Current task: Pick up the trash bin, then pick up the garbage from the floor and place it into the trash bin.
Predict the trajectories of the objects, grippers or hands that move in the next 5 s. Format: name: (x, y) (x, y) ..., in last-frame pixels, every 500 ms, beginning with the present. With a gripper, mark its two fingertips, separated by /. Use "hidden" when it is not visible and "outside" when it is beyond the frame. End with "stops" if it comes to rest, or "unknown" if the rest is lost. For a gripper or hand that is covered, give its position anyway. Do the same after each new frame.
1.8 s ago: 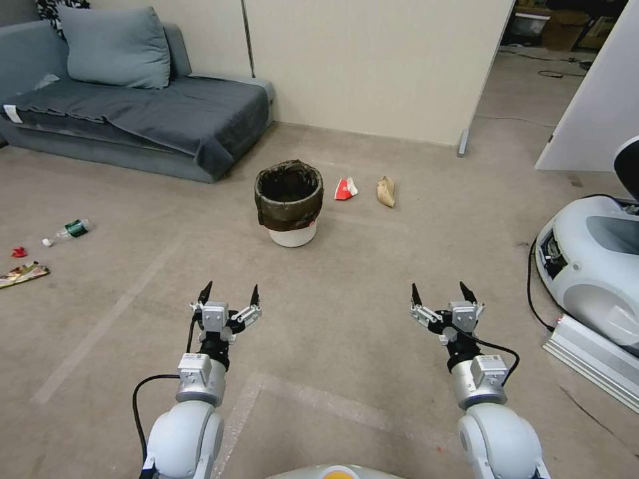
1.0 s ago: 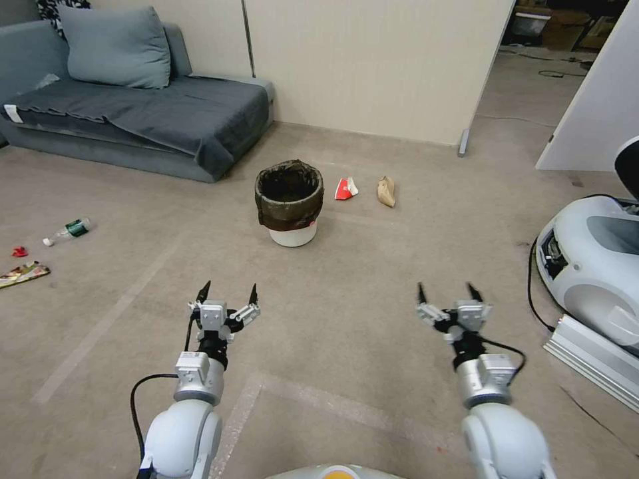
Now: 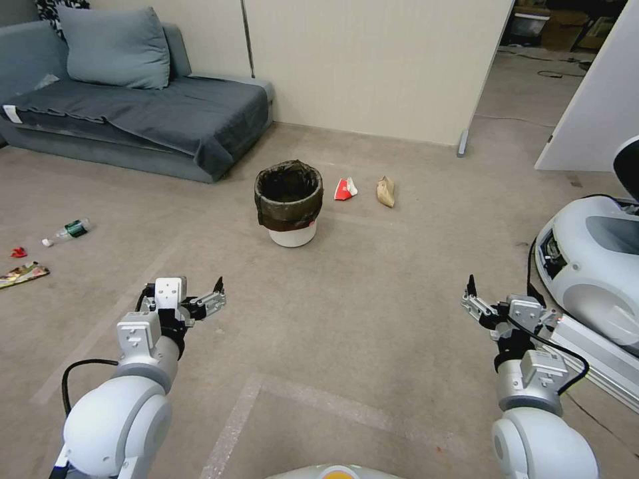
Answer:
trash bin with black liner: (290, 203) (288, 206) (287, 212) (286, 222) (285, 237) (283, 254) (281, 274) (279, 289) (277, 299) (277, 305) (277, 305)
brown paper bag: (385, 192) (386, 195) (387, 199) (390, 208) (394, 218) (398, 232) (403, 246) (405, 257) (407, 264) stops
crushed red paper cup: (345, 189) (345, 192) (346, 196) (347, 205) (349, 215) (350, 228) (352, 242) (353, 252) (354, 259) stops
robot's left gripper: (169, 279)/(220, 278) (167, 278)/(219, 277) (166, 280)/(218, 279) (166, 280)/(218, 280) (163, 279)/(215, 278) (162, 279)/(214, 279) (162, 280)/(214, 279) (162, 280)/(214, 279) (164, 276)/(215, 276) (175, 271)/(224, 272) (194, 275)/(239, 276)
robot's right gripper: (530, 286)/(472, 277) (527, 285)/(470, 276) (523, 283)/(466, 276) (522, 283)/(466, 277) (522, 281)/(466, 275) (522, 282)/(466, 276) (522, 282)/(466, 275) (523, 283)/(467, 276) (527, 283)/(471, 274) (526, 278)/(470, 271) (519, 277)/(464, 271)

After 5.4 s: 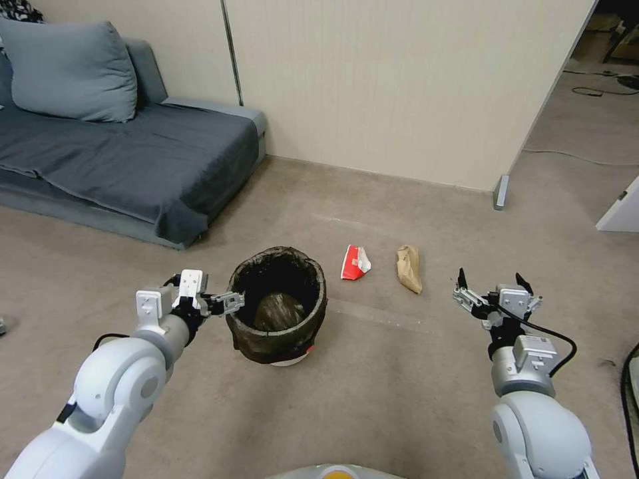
trash bin with black liner: (277, 305) (277, 305) (277, 305) (277, 305) (277, 305) (277, 305) (277, 305) (277, 307) (276, 304) (270, 288) (264, 266)
robot's left gripper: (203, 282)/(246, 284) (217, 265)/(255, 268) (218, 268)/(255, 268) (217, 286)/(253, 283) (214, 296)/(251, 292) (216, 300)/(252, 295) (220, 300)/(251, 297) (232, 300)/(244, 299) (239, 297)/(239, 297) (227, 256)/(227, 256) (217, 223)/(218, 223)

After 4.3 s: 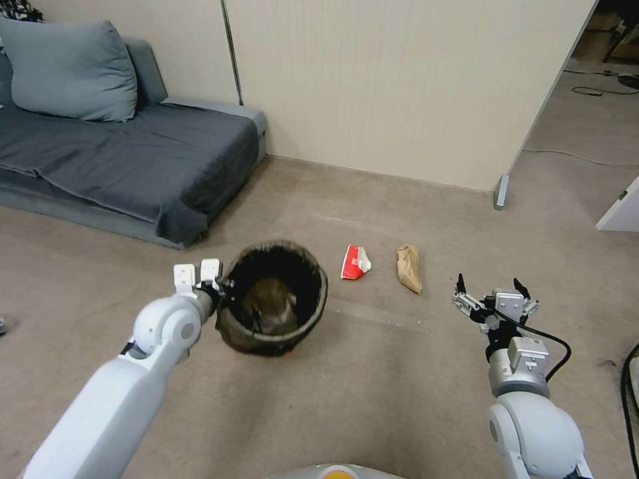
trash bin with black liner: (273, 297) (267, 275) (261, 252) (259, 247) (257, 247) (255, 245) (253, 244) (252, 243) (252, 244) (252, 247) (254, 249)
brown paper bag: (408, 268) (408, 268) (408, 268) (408, 268) (410, 275) (413, 287) (416, 298) stops
crushed red paper cup: (354, 263) (354, 263) (354, 263) (354, 263) (355, 270) (356, 280) (357, 290) stops
robot's left gripper: (232, 277)/(233, 277) (220, 232)/(221, 232) (204, 224)/(204, 224) (199, 224)/(200, 224) (199, 223)/(200, 223) (198, 221)/(198, 221) (197, 220)/(197, 220) (194, 220)/(195, 220) (197, 220)/(198, 220) (198, 222)/(198, 222) (201, 226)/(201, 226)
robot's right gripper: (515, 280)/(461, 276) (515, 279)/(461, 275) (522, 281)/(467, 276) (523, 278)/(467, 274) (521, 279)/(465, 275) (520, 281)/(465, 277) (525, 279)/(469, 274) (531, 271)/(475, 266) (499, 239)/(455, 238) (440, 276)/(405, 271) (427, 288)/(394, 285)

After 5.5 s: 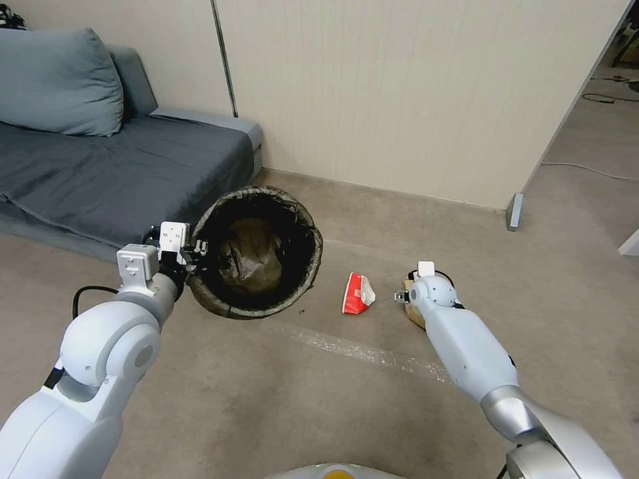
brown paper bag: (417, 302) (417, 302) (415, 302) (415, 302) (435, 263) (479, 186) (355, 140) (266, 187) (265, 219) (259, 246) (252, 278)
robot's right gripper: (433, 298)/(400, 296) (426, 299)/(399, 298) (417, 302)/(407, 301) (414, 304)/(414, 304) (450, 259)/(450, 259) (497, 185)/(496, 185) (366, 140)/(366, 140) (261, 195)/(261, 195) (279, 218)/(278, 218) (281, 208)/(258, 213) (286, 194)/(239, 204)

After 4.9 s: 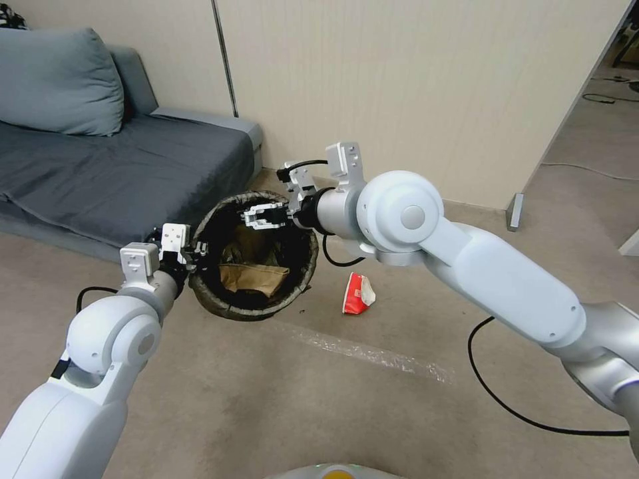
trash bin with black liner: (254, 255) (252, 254) (253, 256) (253, 257) (253, 258) (253, 258) (252, 261) (252, 264) (254, 267) stops
brown paper bag: (253, 278) (252, 277) (253, 279) (253, 280) (253, 280) (252, 281) (252, 284) (252, 287) (254, 289) stops
robot's left gripper: (205, 232)/(205, 232) (203, 231)/(204, 231) (203, 233)/(204, 233) (206, 235)/(206, 235) (201, 236)/(202, 236) (203, 234)/(203, 234) (203, 237)/(204, 237) (204, 241)/(205, 241) (208, 244)/(209, 244) stops
robot's right gripper: (282, 205)/(237, 214) (385, 90)/(335, 92) (537, 119)/(478, 121) (527, 200)/(474, 202) (454, 222)/(417, 221) (426, 248)/(393, 246) (400, 266)/(370, 265) (379, 282)/(349, 285) (364, 287)/(335, 289) (376, 285)/(347, 287) (375, 287)/(346, 290)

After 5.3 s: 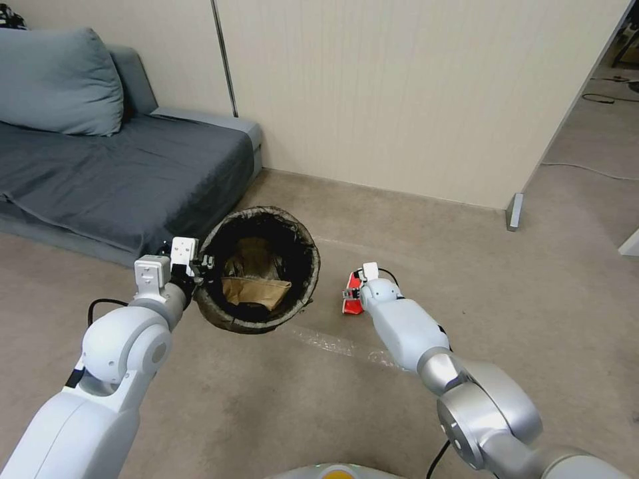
brown paper bag: (256, 291) (257, 293) (255, 292) (253, 290) (251, 287) (250, 288) (254, 289) (251, 286) (249, 285) stops
crushed red paper cup: (357, 294) (357, 294) (361, 293) (364, 292) (370, 282) (398, 211) (323, 127) (227, 173) (221, 215) (238, 248) (254, 282)
robot's right gripper: (376, 288)/(348, 291) (378, 291)/(351, 294) (368, 292)/(356, 294) (365, 292)/(364, 292) (376, 280)/(376, 280) (403, 209)/(403, 209) (349, 107)/(349, 107) (219, 180)/(219, 180) (252, 207)/(252, 207) (251, 213)/(249, 214) (263, 210)/(236, 216)

